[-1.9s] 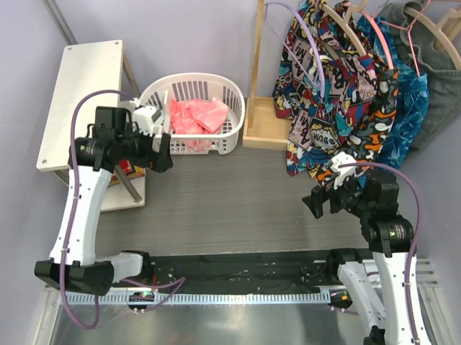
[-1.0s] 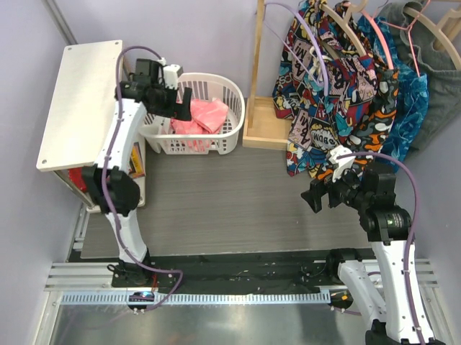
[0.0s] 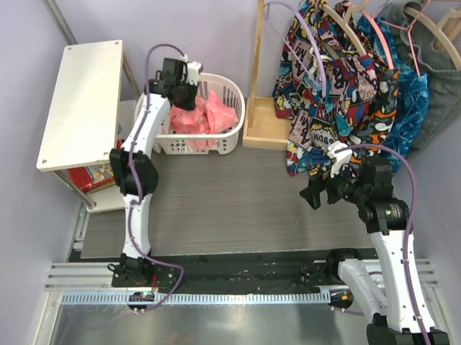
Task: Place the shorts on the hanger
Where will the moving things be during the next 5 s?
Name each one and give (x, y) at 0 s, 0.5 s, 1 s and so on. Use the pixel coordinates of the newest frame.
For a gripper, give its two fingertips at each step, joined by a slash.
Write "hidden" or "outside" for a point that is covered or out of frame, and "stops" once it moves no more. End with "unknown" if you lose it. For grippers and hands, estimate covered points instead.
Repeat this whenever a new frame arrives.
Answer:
pink shorts: (202, 117) (226, 103) (232, 128) (226, 165) (220, 179) (217, 183) (217, 183) (244, 187) (253, 188) (250, 191) (248, 191)
robot's left gripper: (195, 108)/(195, 108) (218, 69)/(218, 69) (228, 74)/(229, 74) (218, 157)/(218, 158) (185, 188)/(193, 192) (184, 180)/(192, 196) (190, 174)/(195, 191) (206, 182)/(206, 200) (239, 190)/(237, 205) (238, 202)/(235, 209) (223, 218)/(222, 218)
robot's right gripper: (301, 192)/(322, 178) (300, 192)/(320, 177) (298, 191)/(318, 176) (293, 189)/(310, 176) (269, 198)/(280, 187) (260, 200)/(271, 194) (258, 198)/(258, 198) (301, 189)/(301, 189) (308, 199)/(308, 199) (308, 195)/(308, 195) (305, 185)/(305, 185)

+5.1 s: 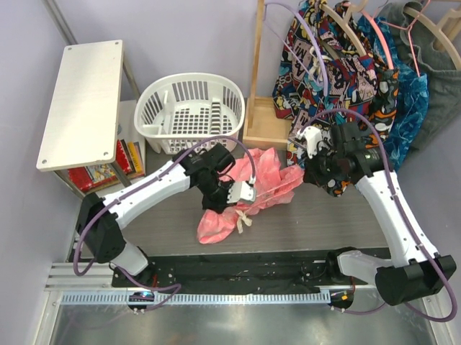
pink shorts: (248, 191) (257, 150) (251, 171) (251, 200) (249, 202) stops
robot's left gripper: (222, 212)/(221, 212) (206, 125)/(206, 125) (210, 134)/(210, 135) (205, 208)/(207, 222) (223, 202)/(226, 215) (231, 211)/(231, 216) (203, 181)/(203, 182) (198, 199)/(203, 205) (201, 170)/(215, 191) (188, 122)/(206, 147) (179, 125)/(199, 147)
robot's right gripper: (306, 179)/(306, 179) (320, 123)/(320, 123) (311, 126)/(311, 126) (279, 178)/(279, 178) (274, 183)/(274, 183) (279, 183)/(279, 183) (282, 184)/(283, 184) (277, 194)/(283, 188) (288, 164)/(299, 149) (294, 94)/(317, 84) (306, 63)/(332, 55)

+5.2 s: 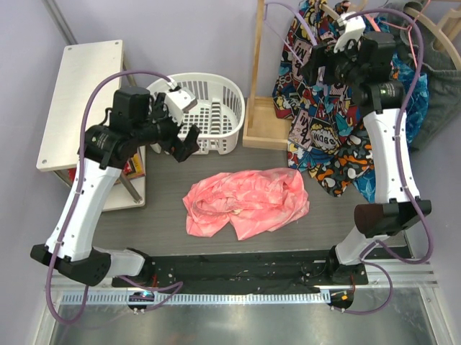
lilac plastic hanger: (299, 45) (300, 43) (304, 36) (312, 39) (308, 109) (260, 172) (249, 199) (252, 205) (254, 204) (258, 201) (273, 199)
robot's left gripper: (179, 125)/(199, 147) (178, 129)/(198, 150) (177, 129)/(197, 150) (178, 130)/(198, 151) (184, 149)/(203, 166) (190, 165)/(205, 187) (203, 192)/(207, 206) (204, 212)/(205, 214) (208, 209)/(209, 211) (210, 206)/(210, 208) (198, 189)/(205, 198)
robot's right gripper: (301, 70)/(326, 63) (304, 76)/(306, 75) (313, 70)/(316, 69) (321, 79)/(324, 78) (327, 148)/(330, 147) (302, 191)/(303, 188) (292, 210)/(292, 206) (282, 212)/(282, 190) (264, 204)/(262, 183) (251, 191)/(251, 191) (275, 192)/(275, 190)

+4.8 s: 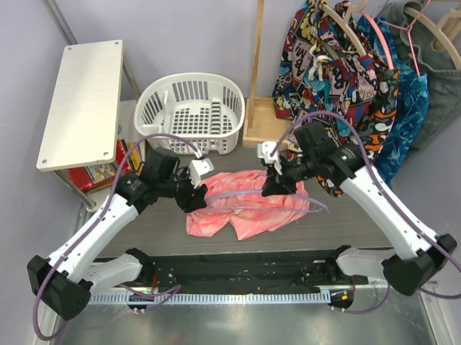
pink shorts: (247, 202) (247, 202) (247, 202) (245, 203) (244, 203) (244, 203) (244, 203) (244, 203) (243, 203) (242, 204) (237, 204)
lilac plastic hanger: (263, 199) (281, 200) (283, 204) (280, 205) (266, 198) (253, 194) (250, 193) (247, 194) (247, 194) (245, 187) (243, 179)
robot's left gripper: (201, 193)/(206, 204) (198, 196)/(204, 201) (201, 197)/(208, 205) (204, 198)/(204, 198) (204, 193)/(204, 193) (209, 189)/(209, 189) (217, 188)/(217, 189) (211, 173)/(222, 184) (204, 177)/(208, 204) (219, 195)/(219, 197) (209, 188)/(210, 190)
robot's right gripper: (262, 193)/(262, 191) (277, 195)/(277, 194) (276, 200)/(276, 198) (275, 201)/(275, 200) (267, 191)/(267, 190) (256, 189)/(256, 187) (247, 185)/(247, 184) (245, 189)/(245, 188) (245, 190)/(245, 188) (247, 190)/(247, 186) (271, 187)/(279, 165)

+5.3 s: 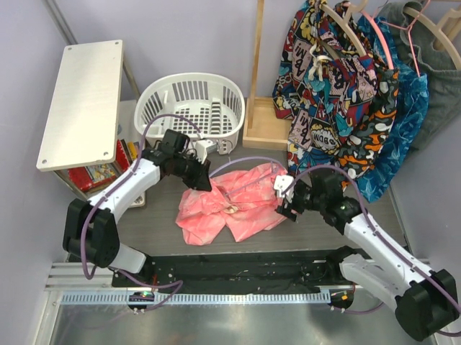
lilac plastic hanger: (241, 175) (241, 172) (242, 170) (242, 170) (239, 161) (232, 154) (226, 175) (224, 181) (229, 183) (233, 183) (237, 183)
robot's left gripper: (210, 187)/(211, 189) (212, 187)/(213, 188) (213, 184)/(214, 185) (214, 184)/(216, 185) (214, 181)/(215, 182) (198, 172)/(199, 174) (188, 191)/(189, 193) (188, 184)/(189, 187) (207, 186)/(208, 188) (210, 185)/(211, 188) (213, 186)/(214, 189)
robot's right gripper: (275, 210)/(280, 189) (269, 208)/(273, 189) (266, 203)/(269, 186) (267, 199)/(270, 183) (270, 179)/(270, 179) (287, 174)/(287, 174) (289, 175)/(289, 175) (290, 166)/(290, 166) (283, 161)/(283, 161) (273, 166)/(280, 152) (247, 180)/(248, 169)

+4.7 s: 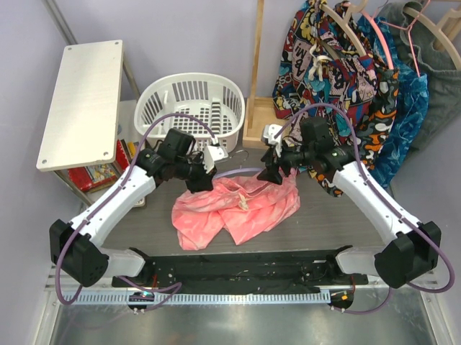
pink shorts: (235, 206) (235, 207) (238, 206) (245, 205) (250, 206) (256, 206) (264, 204) (264, 208) (255, 214) (250, 218) (251, 221)
lilac plastic hanger: (235, 183) (239, 183) (246, 180) (256, 176) (265, 176) (273, 176) (275, 171) (272, 179) (257, 190) (249, 196) (256, 196)
robot's left gripper: (212, 186)/(213, 188) (212, 186)/(213, 189) (212, 164)/(218, 178) (225, 166)/(227, 169) (215, 168)/(217, 173) (201, 162)/(209, 178) (223, 143)/(230, 163) (261, 166)/(262, 173) (243, 183)/(243, 185) (234, 184)/(234, 186) (228, 157)/(235, 178)
robot's right gripper: (258, 177)/(261, 160) (247, 178)/(247, 176) (254, 170)/(255, 168) (262, 163)/(262, 161) (265, 164)/(265, 161) (276, 165)/(277, 163) (286, 164)/(287, 161) (285, 171)/(286, 169) (277, 196)/(284, 173) (276, 203)/(278, 196) (291, 201)/(292, 199)

